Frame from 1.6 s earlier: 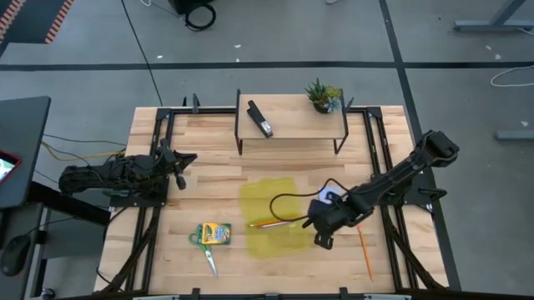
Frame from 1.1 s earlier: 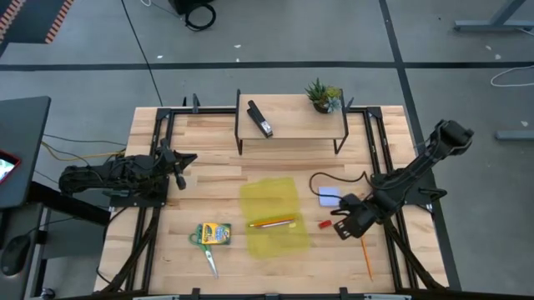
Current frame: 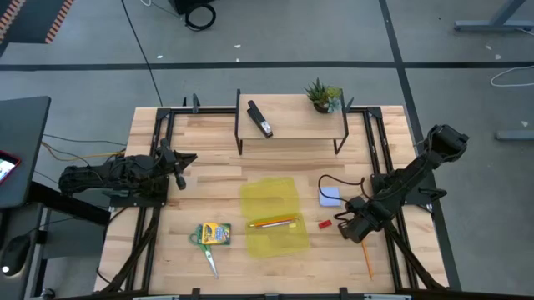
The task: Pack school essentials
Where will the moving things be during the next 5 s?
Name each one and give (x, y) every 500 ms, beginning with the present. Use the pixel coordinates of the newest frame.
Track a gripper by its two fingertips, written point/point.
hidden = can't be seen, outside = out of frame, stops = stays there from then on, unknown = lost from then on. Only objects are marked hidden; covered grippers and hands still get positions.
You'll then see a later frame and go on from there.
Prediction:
orange pencil: (365, 253) (363, 251) (362, 249) (363, 250) (361, 248) (351, 239) (337, 226) (324, 212) (314, 204) (302, 199) (287, 195)
robot's right gripper: (357, 231)/(362, 229) (355, 236)/(360, 234) (356, 232)/(360, 232) (357, 232)/(359, 231) (354, 231)/(356, 231) (345, 226)/(347, 226) (328, 216)/(330, 215) (314, 199)/(316, 199) (306, 190)/(307, 189) (297, 184)/(298, 184) (265, 178)/(266, 177)

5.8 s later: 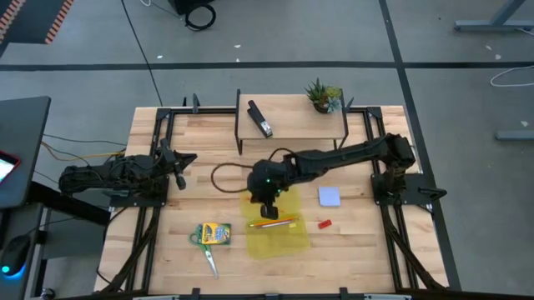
orange pencil: (270, 197) (272, 211) (273, 223) stops
robot's right gripper: (252, 202)/(252, 201) (261, 224)/(261, 222) (264, 224)/(263, 222) (264, 225)/(263, 220) (259, 205)/(258, 199) (254, 185)/(253, 179) (259, 163)/(259, 157) (262, 143)/(263, 136) (279, 127)/(279, 119) (295, 139)/(296, 132) (297, 159)/(299, 149)

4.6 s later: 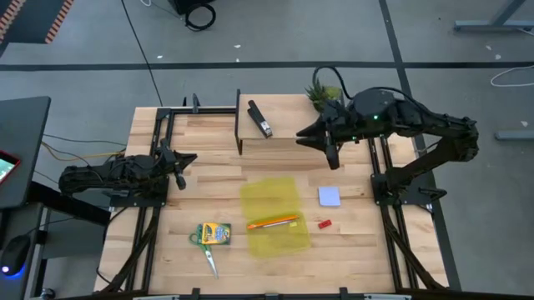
robot's right gripper: (297, 142)/(297, 136) (297, 163)/(300, 152) (301, 175)/(305, 163) (315, 193)/(318, 181) (320, 203)/(324, 190) (318, 206)/(324, 194) (316, 222)/(316, 208) (321, 232)/(317, 218) (325, 231)/(322, 220) (326, 226)/(325, 222) (324, 226)/(323, 222)

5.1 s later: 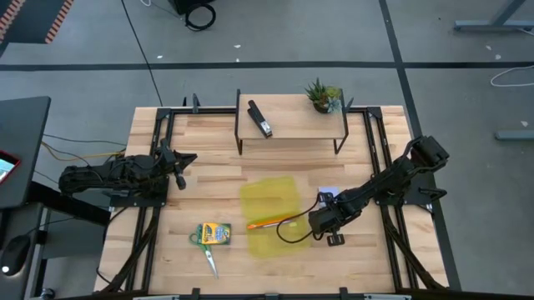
robot's right gripper: (324, 227)/(323, 223) (319, 229)/(318, 225) (304, 227)/(304, 222) (292, 225)/(291, 220) (295, 225)/(294, 221) (296, 227)/(295, 222) (296, 228)/(295, 221) (298, 222)/(298, 215) (309, 201)/(311, 195) (321, 199)/(328, 195) (324, 198)/(338, 194)

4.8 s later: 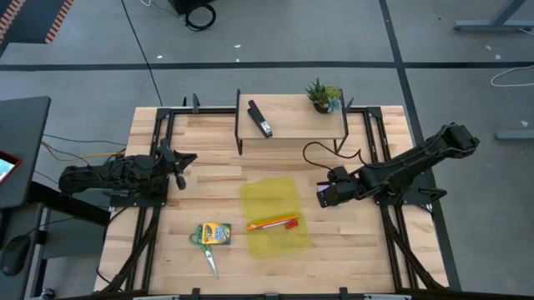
robot's right gripper: (324, 198)/(336, 194) (326, 197)/(344, 193) (331, 192)/(351, 189) (330, 191)/(350, 189) (330, 190)/(349, 188) (330, 190)/(350, 188) (330, 190)/(350, 188) (328, 183)/(347, 181) (327, 182)/(346, 178) (327, 183)/(346, 179) (320, 199)/(340, 196)

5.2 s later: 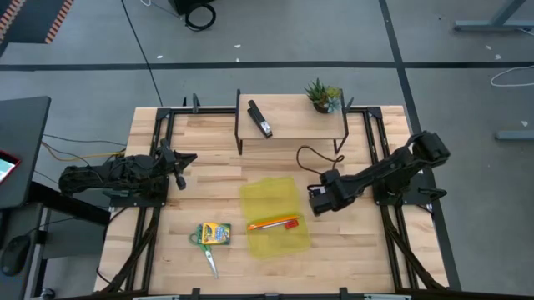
robot's right gripper: (321, 195)/(341, 191) (317, 192)/(338, 192) (312, 193)/(332, 194) stops

